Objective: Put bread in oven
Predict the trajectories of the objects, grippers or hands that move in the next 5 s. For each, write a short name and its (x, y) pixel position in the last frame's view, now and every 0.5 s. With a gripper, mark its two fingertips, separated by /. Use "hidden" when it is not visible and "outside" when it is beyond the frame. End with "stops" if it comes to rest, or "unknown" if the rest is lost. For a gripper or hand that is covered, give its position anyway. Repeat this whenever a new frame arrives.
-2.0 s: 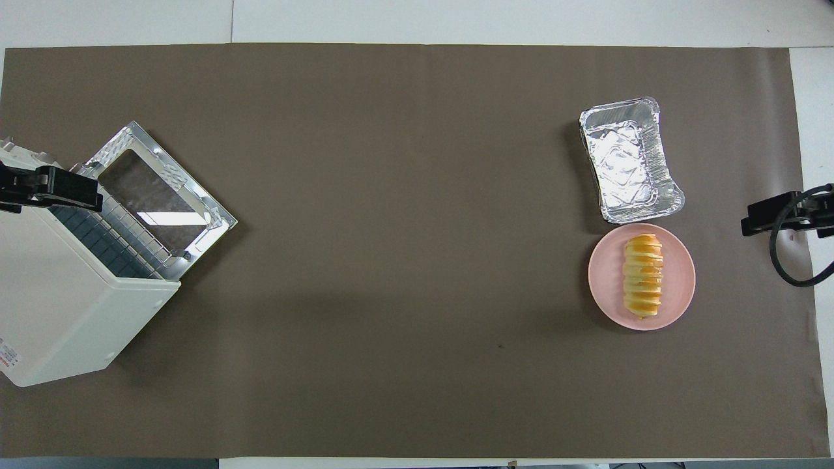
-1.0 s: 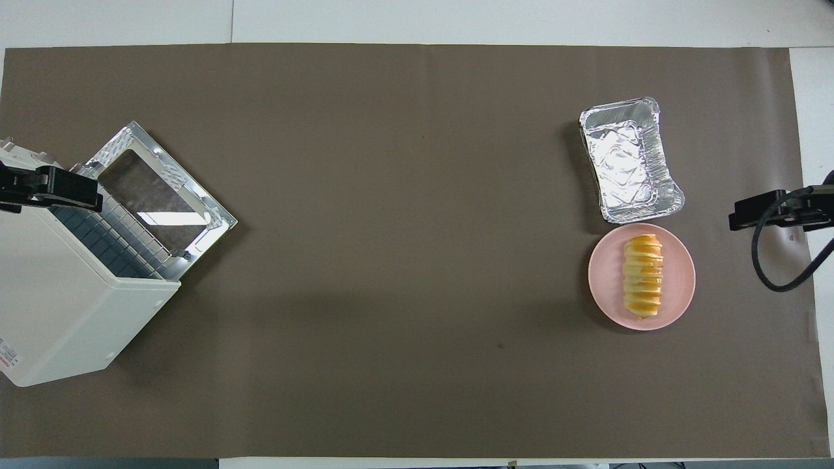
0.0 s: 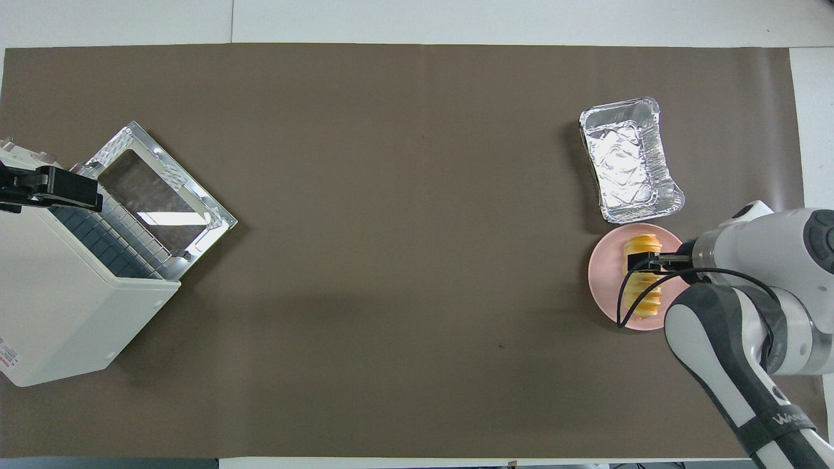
ridged yellow bread loaf: (642, 275) (642, 275) (642, 275) (637, 276) (657, 249) (671, 174) (645, 143) (629, 146) (616, 153) stops
robot's right gripper: (684, 268)/(635, 265) (675, 275)/(628, 272) (654, 275)/(629, 273) (640, 276)/(634, 275) (671, 220)/(666, 220) (673, 150)/(668, 149) (650, 143)/(645, 143) (627, 143)/(620, 144) (630, 154)/(612, 157) (654, 144)/(609, 151) (699, 144)/(647, 149)

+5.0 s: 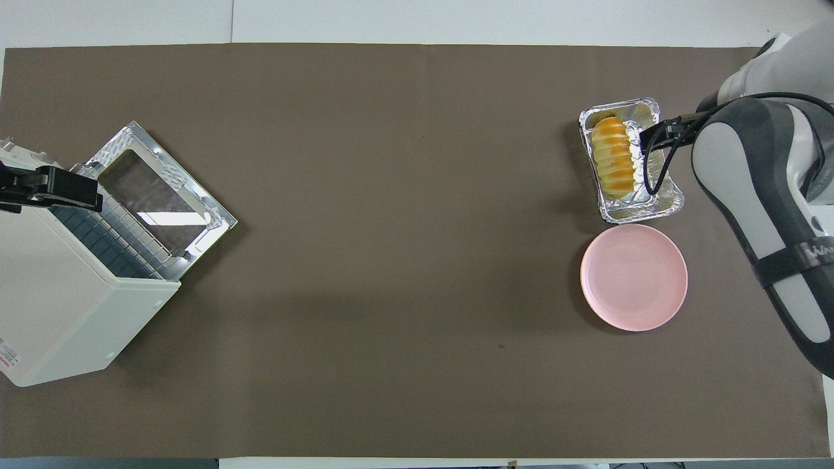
ridged yellow bread loaf: (612, 156) (612, 156) (612, 156) (612, 156) (612, 156) (619, 148) (594, 138) (511, 116) (441, 122) (397, 137) (388, 151)
aluminium foil tray: (629, 159) (629, 159) (629, 159) (629, 159) (629, 159) (634, 152) (606, 141) (524, 120) (450, 126) (403, 141) (393, 153)
robot's right gripper: (696, 143)/(644, 149) (732, 149)/(678, 152) (718, 153)/(670, 159) (699, 155)/(656, 161) (682, 171)/(648, 175) (664, 173)/(663, 173) (650, 161)/(650, 161) (551, 147)/(550, 147) (470, 153)/(469, 153) (429, 173)/(429, 173) (440, 177)/(423, 177)

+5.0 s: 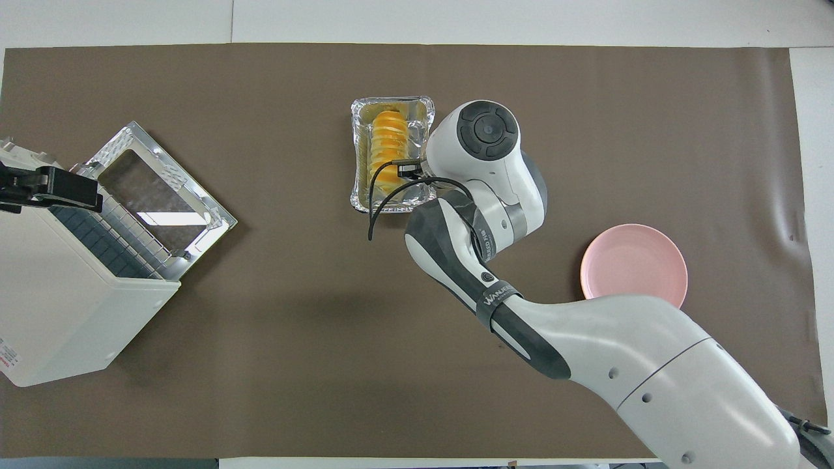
robot's left gripper: (102, 201)/(27, 202) (102, 201)/(27, 202) (102, 201)/(27, 202) (101, 217)/(26, 219) (119, 203)/(45, 209) (288, 164)/(224, 170) (433, 165)/(381, 173) (456, 167)/(411, 174) (459, 167)/(414, 173) (463, 172)/(426, 178) (458, 170)/(426, 176)
robot's right gripper: (442, 177)/(422, 177) (472, 152)/(424, 151) (613, 143)/(554, 145) (776, 190)/(702, 191) (820, 191)/(746, 190) outside/(761, 181) (826, 178)/(751, 177) outside/(762, 176) outside/(764, 189) (822, 198)/(750, 200) (820, 198)/(748, 200)

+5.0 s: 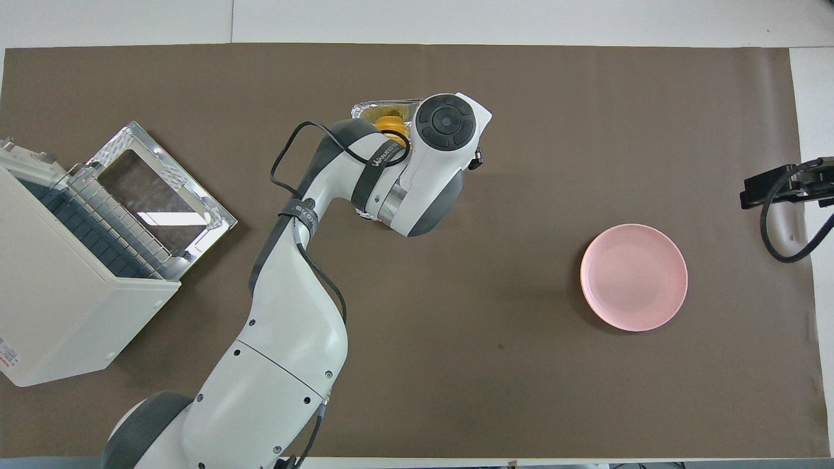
ridged yellow bread loaf: (388, 156) (394, 157) (395, 151) hidden (220, 160) (147, 164) (143, 168) (128, 181) (104, 200) (96, 210) (83, 222)
aluminium foil tray: (394, 159) (399, 159) (396, 153) (325, 147) (227, 155) (151, 157) (145, 161) (128, 176) (104, 195) (96, 204) (84, 212)
robot's left gripper: (458, 170)/(426, 177) (447, 173)/(436, 176) (434, 175)/(433, 175) (370, 158)/(370, 159) (263, 148)/(263, 149) (197, 140)/(197, 141) (195, 144)/(194, 144) (177, 161)/(176, 162) (155, 179)/(155, 179) (145, 193)/(145, 194) (135, 207)/(134, 208)

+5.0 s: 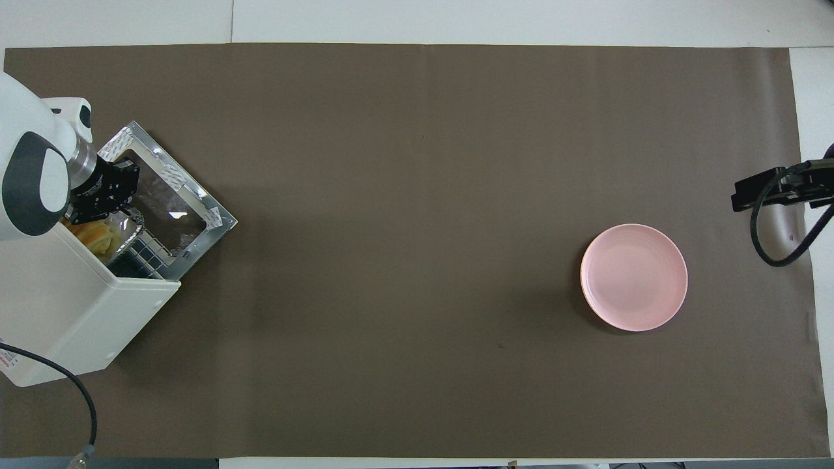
robot's left gripper: (133, 209)/(133, 210) (130, 219)/(130, 219) (132, 220)/(131, 221) (136, 216)/(127, 224) (155, 206)/(115, 239) (152, 185)/(112, 219) (156, 179)/(112, 213) (149, 170)/(99, 205) (99, 189)/(29, 214) (48, 254)/outside (86, 237)/(13, 236)

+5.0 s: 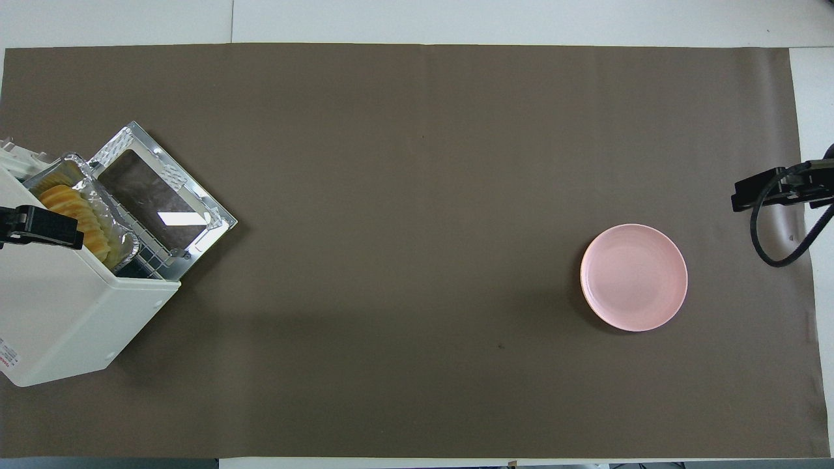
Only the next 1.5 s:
robot's left gripper: (87, 236)/(14, 236) (96, 225)/(27, 227) (97, 217)/(27, 218) (103, 208)/(33, 208)

